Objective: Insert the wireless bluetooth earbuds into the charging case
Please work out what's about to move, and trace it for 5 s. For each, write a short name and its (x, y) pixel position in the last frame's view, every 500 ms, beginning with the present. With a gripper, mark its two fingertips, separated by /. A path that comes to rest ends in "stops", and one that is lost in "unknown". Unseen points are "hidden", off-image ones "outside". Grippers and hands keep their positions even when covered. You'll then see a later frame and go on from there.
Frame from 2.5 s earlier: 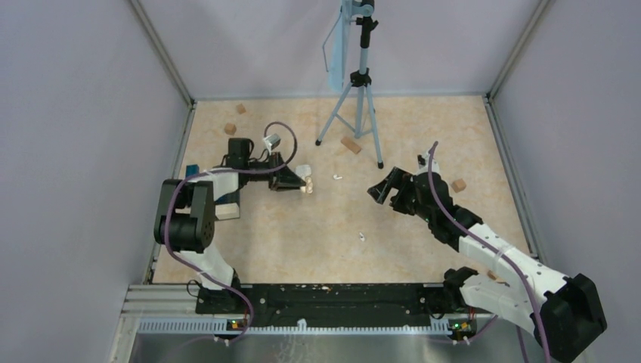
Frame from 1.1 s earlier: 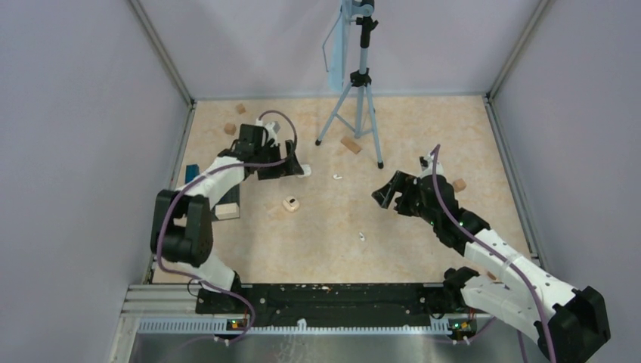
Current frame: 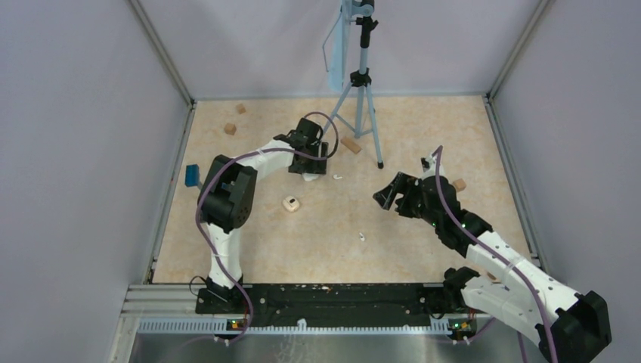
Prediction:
white charging case: (311, 175) (319, 185) (333, 202) (337, 206) hidden hidden hidden hidden (348, 215) (348, 215) hidden
robot's left gripper: (302, 173)/(322, 174) (314, 176)/(329, 178) (325, 204)/(345, 215) (286, 187)/(311, 189) (265, 187)/(287, 178) (268, 195)/(290, 186) (271, 199)/(292, 189) (277, 201)/(296, 190) (284, 213)/(302, 202) (289, 215)/(311, 209) (288, 213)/(311, 206)
robot's right gripper: (376, 194)/(395, 200) (375, 196)/(394, 201) (372, 201)/(392, 205) (345, 211)/(363, 196) (332, 216)/(338, 193) (330, 215)/(335, 194) (330, 210)/(335, 200) (331, 215)/(337, 206) (338, 207)/(352, 204) (340, 205)/(362, 205) (338, 214)/(357, 214)

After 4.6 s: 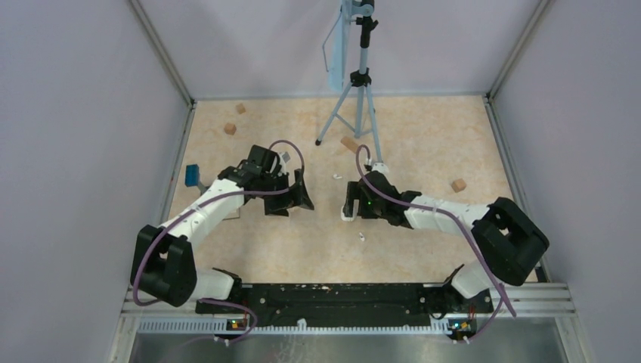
white charging case: (348, 215) hidden hidden (327, 211) hidden hidden (332, 205) (331, 205) (329, 207) stops
robot's left gripper: (289, 214)/(312, 208) (287, 213)/(310, 205) (304, 210)/(324, 198) (319, 210)/(330, 201) (326, 210)/(330, 207) (328, 211)/(330, 209) (331, 203)/(332, 202) (331, 202)/(332, 201) (329, 206)/(330, 205) stops
robot's right gripper: (344, 209)/(367, 210) (339, 214)/(355, 214) (340, 217)/(351, 216) (326, 212)/(335, 209) (323, 211)/(332, 208) (328, 202)/(346, 199) (341, 204)/(346, 205) (338, 202)/(337, 205) (339, 206)/(337, 209) (345, 205)/(343, 205) (335, 204)/(338, 205)

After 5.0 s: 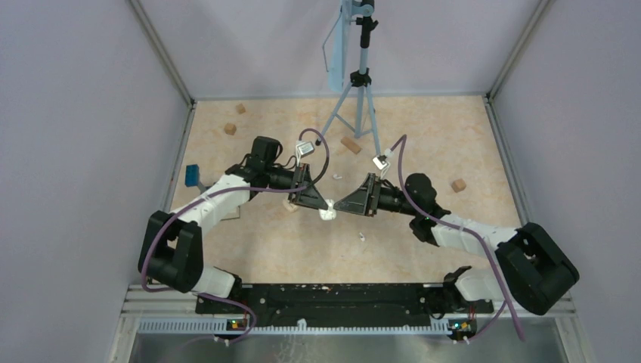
white charging case: (327, 211) (327, 209) (327, 213) (327, 213) (327, 214) (327, 215) (327, 214) (331, 212) (346, 219) (352, 223) (343, 220)
robot's left gripper: (327, 207)/(328, 207) (327, 206)/(328, 205) (327, 210)/(327, 209) (326, 211)/(327, 210) (326, 211)/(327, 210) (326, 211)/(327, 210) (325, 211)/(327, 209) (313, 199)/(323, 197) (313, 203)/(329, 206) (322, 215)/(336, 216) (338, 215)/(350, 217)
robot's right gripper: (334, 205)/(337, 206) (330, 208)/(330, 208) (332, 210)/(333, 210) (333, 209)/(333, 208) (332, 211)/(333, 210) (330, 213)/(330, 213) (329, 213)/(329, 213) (332, 211)/(333, 212) (349, 208)/(351, 209) (351, 217)/(352, 218) (340, 213)/(342, 214)

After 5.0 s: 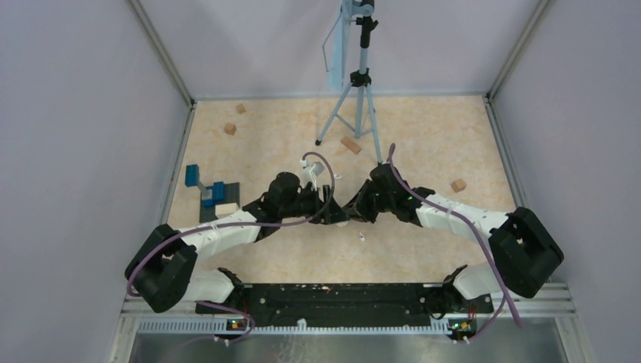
white charging case: (343, 220) (341, 219) (339, 219) (338, 219) (337, 218) (335, 207) (329, 180) (330, 178) (330, 178) (330, 179) (327, 185)
robot's left gripper: (338, 216)/(349, 217) (335, 216)/(343, 216) (337, 215)/(340, 215) (336, 216)/(340, 216) (335, 216)/(339, 216) (331, 210)/(334, 210) (322, 181)/(323, 180) (325, 179)/(326, 177) (325, 179)/(325, 177) (324, 179)/(325, 177) (314, 182)/(320, 170)
robot's right gripper: (340, 213)/(341, 214) (336, 212)/(337, 214) (335, 211)/(337, 213) (335, 210)/(337, 214) (338, 210)/(343, 217) (345, 194)/(356, 209) (350, 195)/(357, 205) (340, 182)/(343, 189) (335, 177)/(335, 183) (333, 177)/(332, 180) (330, 183)/(330, 185)

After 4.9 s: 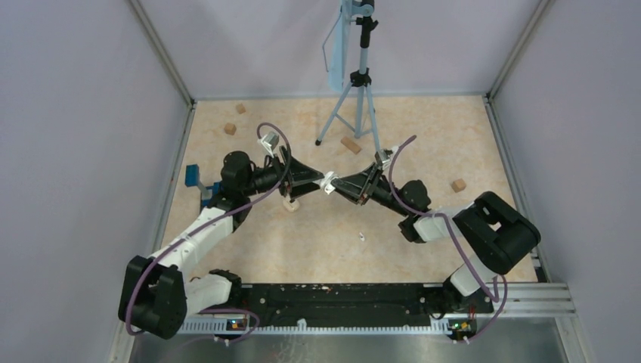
white charging case: (327, 183) (326, 196) (324, 201) (324, 202) (325, 204) (325, 204) (325, 204) (325, 205) (325, 204) (303, 200) (289, 203)
robot's left gripper: (319, 185)/(322, 174) (306, 188)/(314, 179) (311, 203)/(314, 196) (316, 203)/(317, 197) (324, 206)/(325, 202) (324, 204)/(325, 203) (324, 206)/(325, 203) (324, 206)/(325, 204) (324, 204)/(325, 202) (301, 195)/(303, 193) (286, 202)/(288, 198)
robot's right gripper: (331, 181)/(331, 184) (328, 193)/(329, 195) (326, 198)/(327, 199) (326, 200)/(326, 201) (326, 201)/(326, 202) (326, 201)/(326, 202) (326, 202)/(327, 203) (326, 202)/(327, 203) (328, 200)/(332, 203) (361, 205)/(370, 205) (347, 195)/(353, 193)

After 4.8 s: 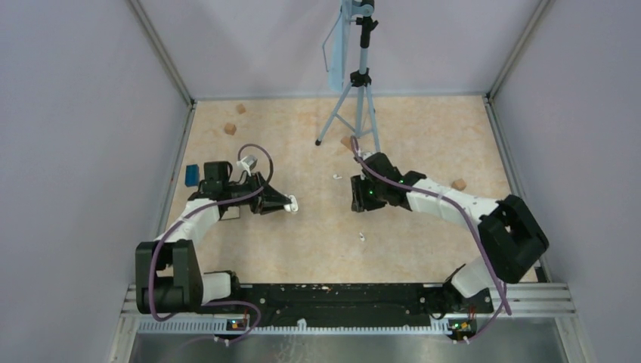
white earbud: (338, 178) hidden hidden hidden hidden hidden hidden hidden hidden (356, 202) (355, 201)
robot's right gripper: (353, 208)/(361, 206) (339, 182)/(344, 180) (332, 178)/(337, 175) (330, 177)/(334, 175) (331, 182)/(332, 181) (349, 204)/(352, 203) (348, 203)/(358, 200) (349, 211)/(360, 208) (358, 207)/(370, 203) (368, 201)/(382, 200) (357, 202)/(367, 207)

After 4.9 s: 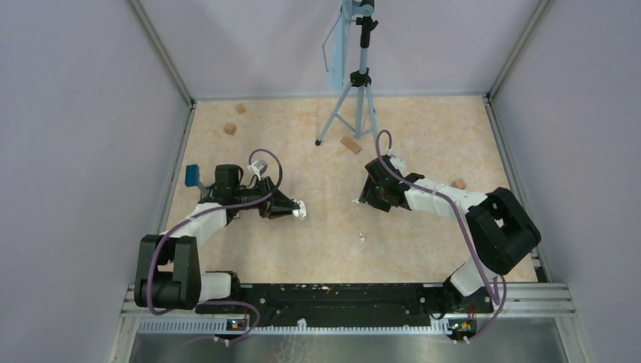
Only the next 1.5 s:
robot's right gripper: (361, 200)/(372, 204) (349, 197)/(356, 202) stops

